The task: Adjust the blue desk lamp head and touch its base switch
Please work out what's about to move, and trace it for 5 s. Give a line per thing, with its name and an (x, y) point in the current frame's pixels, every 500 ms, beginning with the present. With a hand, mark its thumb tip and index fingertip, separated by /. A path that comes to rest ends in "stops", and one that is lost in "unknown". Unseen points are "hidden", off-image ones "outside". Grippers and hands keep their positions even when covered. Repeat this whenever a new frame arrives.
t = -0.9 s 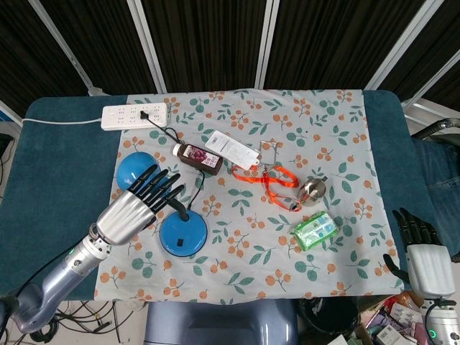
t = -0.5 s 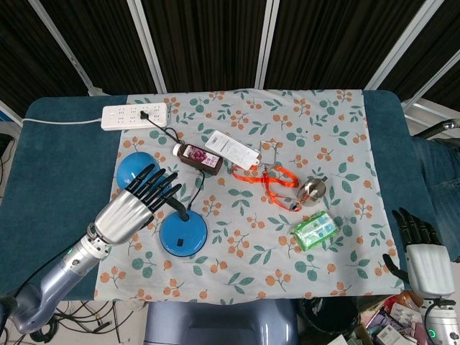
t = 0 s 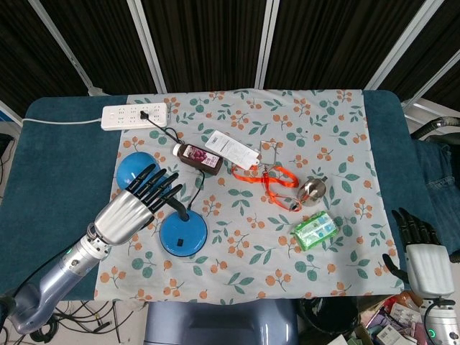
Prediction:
left robot hand: (155, 216)/(182, 185) (152, 216)/(180, 184) (134, 226)/(153, 191) (98, 254)/(110, 220) (121, 260)/(136, 229) (142, 261)/(159, 233) (152, 263)/(169, 237) (158, 264)/(176, 240) (161, 264)/(178, 241) stops

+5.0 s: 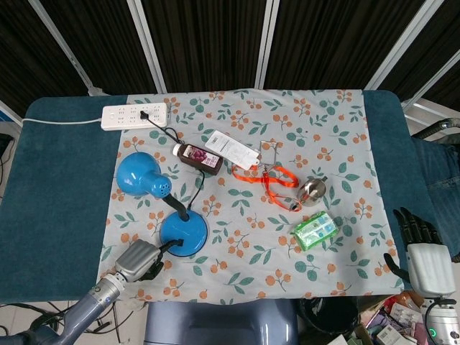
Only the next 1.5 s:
left robot hand: (163, 263)/(180, 242) (163, 263)/(180, 244) (163, 263)/(180, 242) (149, 258)/(166, 221)

